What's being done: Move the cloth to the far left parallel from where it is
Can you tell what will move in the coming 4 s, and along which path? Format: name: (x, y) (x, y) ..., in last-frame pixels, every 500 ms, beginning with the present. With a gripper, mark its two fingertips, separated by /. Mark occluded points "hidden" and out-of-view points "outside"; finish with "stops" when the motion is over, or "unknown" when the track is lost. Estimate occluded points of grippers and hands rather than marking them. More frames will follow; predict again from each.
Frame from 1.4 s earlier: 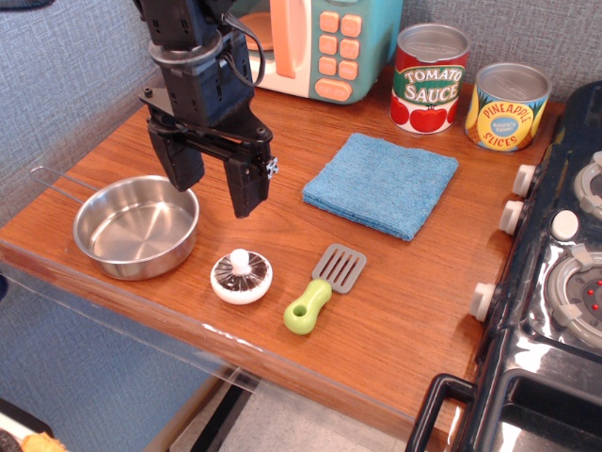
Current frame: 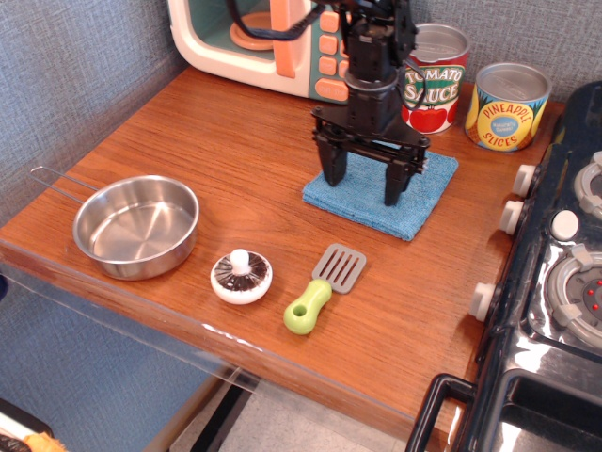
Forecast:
blue folded cloth: (381, 185) (397, 179) (400, 178) (374, 170) (290, 145) (219, 125) (201, 125) (199, 135) (198, 137)
black robot gripper: (335, 183)/(391, 203) (352, 180)/(406, 200) (356, 181)/(408, 202) (330, 173)/(381, 194) (249, 152)/(298, 169) (180, 133)/(227, 146) (164, 132)/(209, 144) (150, 100)/(199, 113) (155, 83)/(204, 98)

